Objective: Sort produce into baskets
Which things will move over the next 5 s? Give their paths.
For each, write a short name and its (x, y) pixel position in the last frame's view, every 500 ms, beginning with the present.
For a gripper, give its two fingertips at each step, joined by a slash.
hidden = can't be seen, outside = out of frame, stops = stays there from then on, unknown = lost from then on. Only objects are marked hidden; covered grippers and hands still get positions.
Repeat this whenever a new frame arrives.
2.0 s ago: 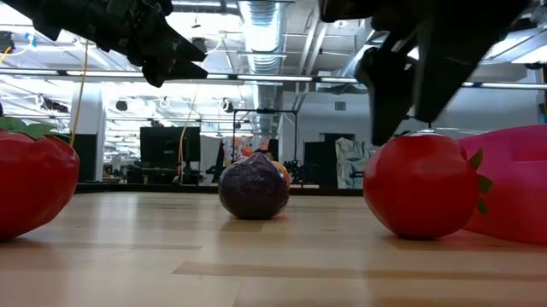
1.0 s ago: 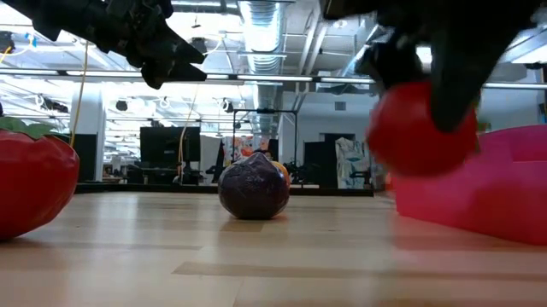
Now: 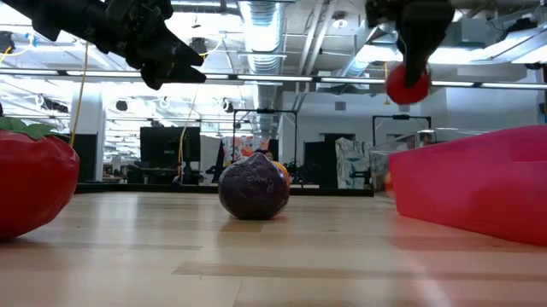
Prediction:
small red tomato: (408, 84) (418, 109) (430, 129) (438, 138) hidden hidden hidden hidden hidden hidden hidden
robot's left gripper: (206, 79)/(203, 64) (205, 80)/(203, 64) (205, 80)/(203, 64) (205, 80)/(203, 64) (205, 80)/(203, 64) (206, 79)/(204, 63) (205, 21)/outside outside outside (152, 3)/outside (53, 92)/outside
robot's right gripper: (409, 86)/(406, 86) (424, 114)/(423, 110) (440, 130)/(431, 129) (449, 144)/(435, 143) (462, 144)/(446, 142) (466, 143)/(447, 141) (447, 119)/(436, 122) (439, 99)/(428, 107) (430, 97)/(420, 106) (418, 95)/(410, 106) (405, 92)/(399, 104)

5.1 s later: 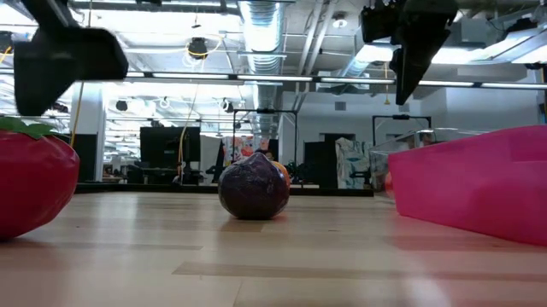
large red tomato: (19, 181) hidden hidden hidden hidden (7, 168) (54, 176) (97, 178) (96, 164) (130, 129) (244, 80)
robot's left gripper: (30, 112)/outside (45, 137)/outside outside outside outside outside (71, 162)/outside (146, 154)/(110, 146) (137, 193)/(101, 200) (110, 222)/(70, 232) (325, 83)/(340, 60)
robot's right gripper: (405, 92)/(399, 104) (404, 92)/(399, 104) (405, 91)/(399, 104) (408, 79)/(396, 96) (411, 73)/(396, 92) (411, 73)/(396, 92) (411, 73)/(396, 92) (411, 73)/(396, 92) (412, 73)/(396, 92) (420, 71)/(401, 90) (450, 19)/(422, 49)

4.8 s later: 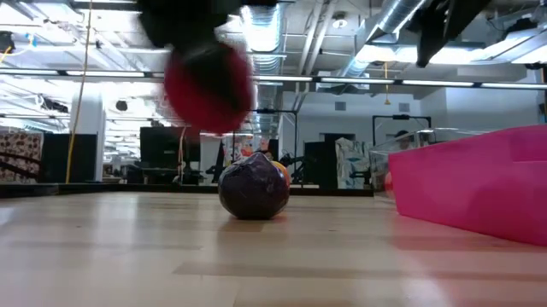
large red tomato: (209, 88) (298, 68) (377, 60) (411, 101) (441, 136) hidden hidden hidden hidden hidden hidden
robot's left gripper: (238, 141)/(234, 120) (369, 48)/(388, 30) (388, 65)/(409, 49) (414, 100)/(437, 82) (416, 98)/(445, 81) (369, 50)/(388, 35) (271, 21)/(282, 7) (204, 52)/(209, 36) (194, 59)/(196, 41) (194, 54)/(192, 35) (194, 51)/(189, 31)
robot's right gripper: (447, 41)/(419, 68) outside/(421, 25) outside/(410, 1) outside/(409, 2) outside/(409, 2) outside/(408, 4) outside/(399, 17) (395, 52)/(375, 62) (350, 93)/(342, 95) (280, 99)/(283, 97) (257, 131)/(264, 130)

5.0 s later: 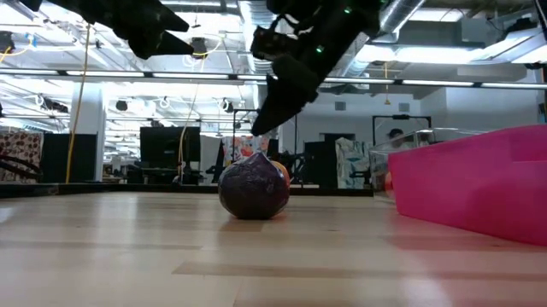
red-orange peach: (266, 182) (266, 182) (272, 179) (299, 138) (361, 100) (410, 95) (428, 111) (428, 140) stops
robot's left gripper: (194, 51)/(189, 31) (190, 59)/(187, 40) (190, 59)/(187, 40) (190, 59)/(186, 40) (189, 61)/(183, 42) (189, 61)/(183, 41) (189, 60)/(182, 40) (190, 65)/(186, 38) (230, 80)/(226, 49) (270, 106)/(270, 81) (269, 131)/(269, 108)
robot's right gripper: (257, 131)/(264, 130) (259, 163)/(261, 163) (272, 181)/(271, 178) (290, 140)/(287, 143) (363, 76)/(360, 88) (427, 93)/(422, 100) (430, 91)/(424, 99) (430, 90)/(423, 99) (430, 90)/(423, 99) (429, 76)/(422, 88) (416, 65)/(407, 80)

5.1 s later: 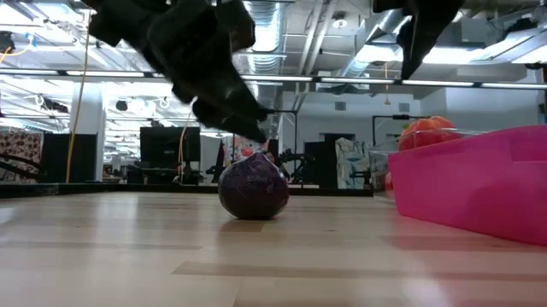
purple onion: (254, 187) (254, 187) (254, 187) (256, 185) (309, 133) (343, 65) (359, 27) (363, 16) (364, 13) (411, 34) (488, 70)
robot's left gripper: (266, 139)/(266, 118) (257, 188)/(255, 179) (257, 187)/(254, 181) (258, 186)/(256, 180) (303, 138)/(308, 128) (346, 49)/(358, 45) (350, 25)/(364, 22) (355, 10)/(370, 6) (355, 11)/(370, 6) (353, 14)/(372, 9) (333, 58)/(344, 61)
robot's right gripper: (413, 62)/(404, 79) (405, 57)/(396, 76) (388, 48)/(382, 70) (385, 47)/(380, 69) (383, 45)/(381, 69) (361, 13)/(364, 54) (364, 3)/(365, 50) outside/(362, 39) outside/(363, 34) outside/(367, 37) (496, 63)/(484, 86)

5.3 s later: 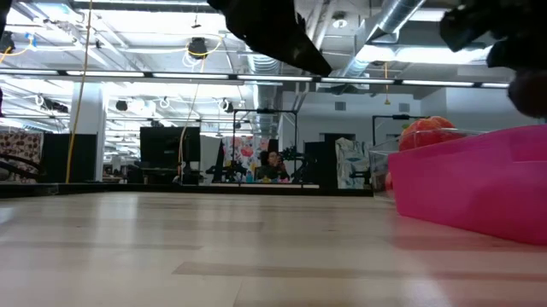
dark round onion: hidden hidden hidden hidden hidden hidden hidden hidden hidden (155, 80) (279, 14)
robot's left gripper: (329, 73)/(329, 74) (324, 71)/(314, 74) (216, 88)/(197, 61) (78, 97)/(56, 80) outside outside outside outside outside (165, 102)/(176, 78) (311, 5)/outside
robot's right gripper: outside/(545, 100) outside outside outside/(539, 95) outside/(491, 74) outside/(485, 70) outside/(485, 70) outside/(484, 69) outside/(473, 71) outside/(378, 37) outside

